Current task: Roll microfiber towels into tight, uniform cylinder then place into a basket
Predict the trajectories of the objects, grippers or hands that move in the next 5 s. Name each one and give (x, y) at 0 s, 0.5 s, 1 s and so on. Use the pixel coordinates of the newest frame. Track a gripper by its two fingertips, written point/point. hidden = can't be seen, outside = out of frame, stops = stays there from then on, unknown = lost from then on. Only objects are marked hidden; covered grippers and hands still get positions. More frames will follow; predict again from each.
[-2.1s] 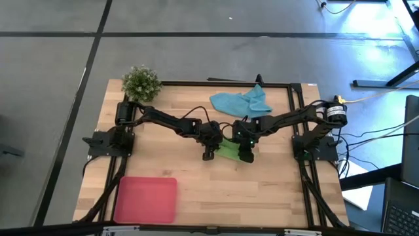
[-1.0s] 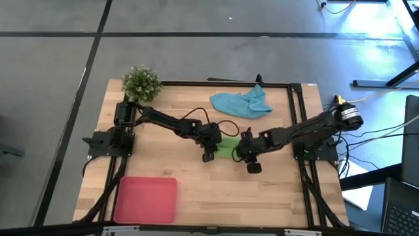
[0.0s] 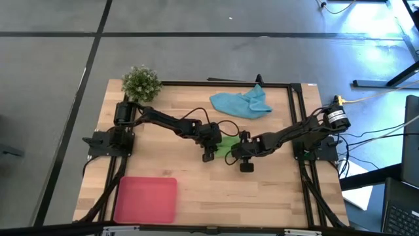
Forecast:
green microfiber towel: (228, 147) (228, 147) (228, 148) (228, 147) (227, 145) (227, 144) (227, 144) (225, 142) (224, 140) (224, 138) (224, 136)
robot's left gripper: (215, 152)/(215, 152) (215, 151)/(215, 151) (215, 152)/(215, 152) (215, 152)/(215, 152) (215, 153)/(215, 153) (215, 153)/(215, 153) (215, 153)/(215, 153) (215, 153)/(215, 153) (217, 150)/(217, 150) (215, 145)/(215, 148) (214, 142)/(214, 145)
robot's right gripper: (238, 154)/(238, 153) (238, 158)/(238, 158) (237, 157)/(237, 157) (234, 147)/(235, 147) (240, 154)/(240, 154) (238, 142)/(238, 142) (236, 140)/(236, 140) (234, 135)/(234, 135) stops

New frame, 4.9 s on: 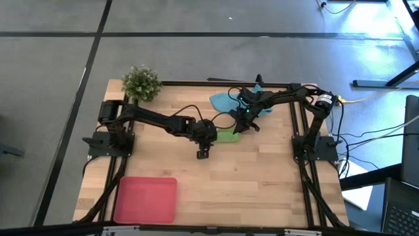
robot's left gripper: (214, 142)/(213, 145) (213, 134)/(214, 137) (214, 136)/(214, 139) (214, 132)/(214, 135) (216, 124)/(216, 127) (218, 126)/(218, 128) (217, 127)/(217, 127) stops
robot's right gripper: (234, 134)/(234, 134) (234, 134)/(234, 134) (234, 134)/(234, 134) (234, 134)/(234, 134) (234, 134)/(234, 134) (234, 134)/(234, 134) (233, 133)/(234, 133) (233, 129)/(234, 129) (232, 128)/(235, 129) (233, 116)/(235, 116) (233, 132)/(235, 130)

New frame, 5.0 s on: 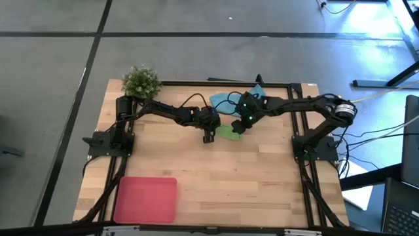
green microfiber towel: (226, 132) (226, 132) (226, 132) (226, 131) (226, 132) (227, 136) (227, 139) stops
robot's left gripper: (215, 129)/(215, 129) (215, 129)/(215, 129) (216, 123)/(216, 123) (213, 120)/(213, 120) (193, 124)/(193, 124) (187, 125)/(187, 125) (193, 134)/(193, 134) (193, 140)/(193, 140) (197, 141)/(197, 141) (203, 137)/(203, 137) (201, 139)/(201, 139)

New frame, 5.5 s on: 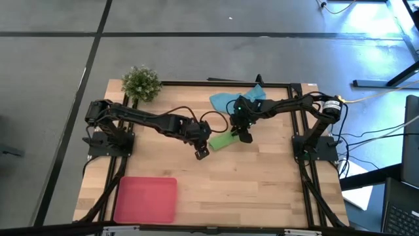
robot's left gripper: (206, 141)/(207, 143) (209, 135)/(213, 147) (219, 133)/(223, 148) (219, 134)/(224, 149) (218, 130)/(223, 144) (215, 129)/(223, 141) (218, 133)/(220, 137) stops

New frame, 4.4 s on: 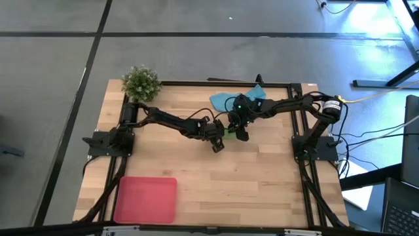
green microfiber towel: (226, 134) (226, 134) (225, 134) (219, 134) (207, 133) (193, 139) (176, 161) (160, 187) (153, 198) (154, 193) (155, 190)
robot's left gripper: (219, 136)/(219, 137) (219, 136)/(219, 137) (219, 136)/(219, 137) (211, 136)/(212, 137) (201, 133)/(201, 134) (182, 139)/(182, 140) (167, 165)/(168, 166) (146, 192)/(147, 193) (141, 205)/(142, 206) (146, 193)/(146, 193) (147, 189)/(147, 190)
robot's right gripper: (228, 132)/(228, 128) (229, 132)/(228, 129) (229, 131)/(229, 126) (230, 126)/(230, 120) (237, 116)/(238, 109) (239, 114)/(240, 107) (239, 114)/(239, 107) (239, 117)/(238, 110) (239, 123)/(237, 116) stops

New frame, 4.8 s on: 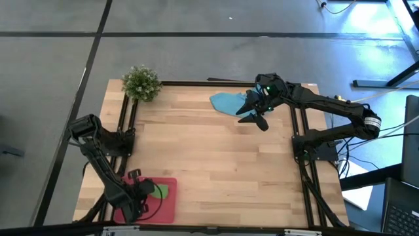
robot's left gripper: (147, 189)/(147, 190) (146, 188)/(147, 191) (144, 187)/(145, 192) (144, 187)/(145, 192) (144, 187)/(145, 192) (144, 185)/(146, 190) (145, 186)/(147, 191) (144, 184)/(146, 193) (143, 182)/(145, 195) (139, 180)/(142, 194) (138, 180)/(140, 194)

